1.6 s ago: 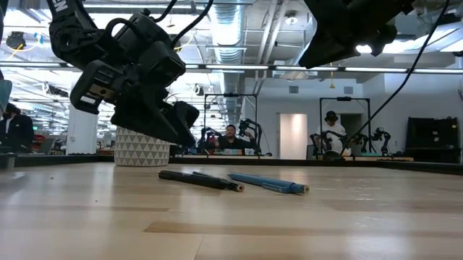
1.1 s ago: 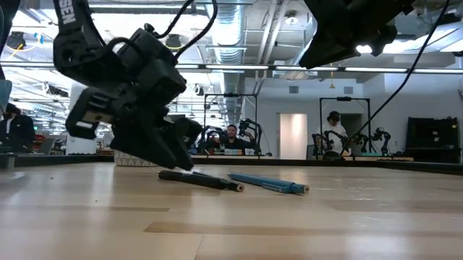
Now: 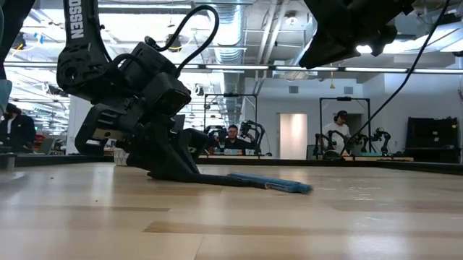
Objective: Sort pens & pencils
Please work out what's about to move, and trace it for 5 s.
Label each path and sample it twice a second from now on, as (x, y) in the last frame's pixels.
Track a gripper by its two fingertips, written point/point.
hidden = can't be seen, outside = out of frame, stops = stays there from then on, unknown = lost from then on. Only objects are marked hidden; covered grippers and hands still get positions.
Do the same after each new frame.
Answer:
black pen: (197, 178) (196, 178) (196, 171) (196, 132) (197, 94) (199, 54) (200, 17) hidden hidden hidden hidden
robot's left gripper: (188, 190)/(184, 190) (186, 191)/(185, 191) (186, 190)/(184, 191) (189, 185)/(187, 185) (194, 147)/(192, 147) (196, 44)/(194, 44) (206, 14)/(205, 13) outside outside outside outside
robot's right gripper: (301, 64)/(308, 66) (301, 64)/(308, 66) (301, 64)/(308, 66) (301, 64)/(308, 66) (301, 64)/(308, 66) (301, 64)/(307, 65) (291, 73)/(298, 73) (305, 7)/(313, 8) (286, 20)/(293, 24) outside outside

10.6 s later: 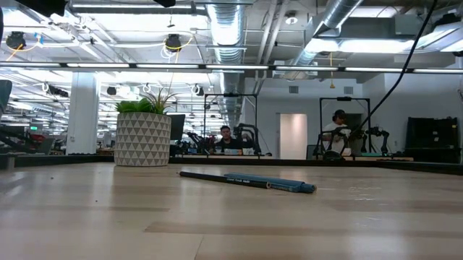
black pen: hidden hidden hidden hidden hidden hidden hidden (218, 1) (234, 2) hidden hidden
robot's left gripper: outside outside outside outside (198, 1)/outside (197, 17)/(188, 8) (189, 50)/(180, 44) (185, 54)/(176, 48) (186, 54)/(177, 48) (184, 61)/(176, 56) (186, 62)/(179, 59)

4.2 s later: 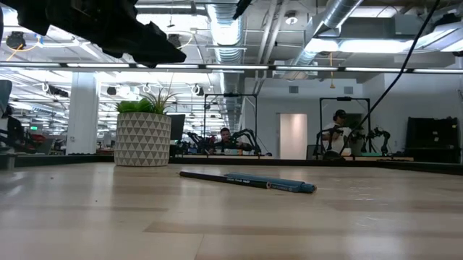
robot's left gripper: (184, 58)/(174, 53) (185, 61)/(176, 57) (190, 60)/(183, 58) (196, 63)/(192, 61) (192, 72)/(188, 69) (191, 74)/(188, 70) (189, 78)/(185, 74) (189, 78)/(186, 74) (188, 80)/(184, 77) stops

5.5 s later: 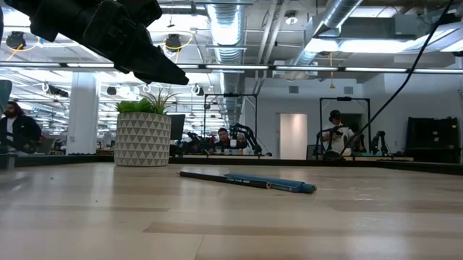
robot's left gripper: (187, 81)/(183, 78) (187, 81)/(183, 78) (187, 81)/(183, 78) (187, 81)/(183, 78) (184, 84)/(179, 81) (210, 114)/(203, 114) (204, 131)/(191, 129) (200, 134)/(185, 133) (201, 126)/(184, 125) (211, 115)/(196, 113) (218, 154)/(202, 152)
robot's right gripper: outside outside (366, 13)/(367, 24) (318, 64)/(324, 70) (307, 81)/(315, 85) (302, 79)/(309, 83) stops

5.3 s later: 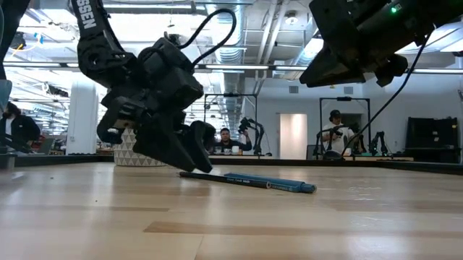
robot's left gripper: (209, 170)/(195, 171) (206, 176)/(192, 177) (213, 176)/(198, 177) (218, 192)/(203, 192) (216, 197)/(204, 198) (207, 200)/(193, 201) (204, 202)/(192, 203) (200, 202)/(200, 202) (202, 202)/(200, 203) (202, 203)/(200, 203) (205, 199)/(203, 199)

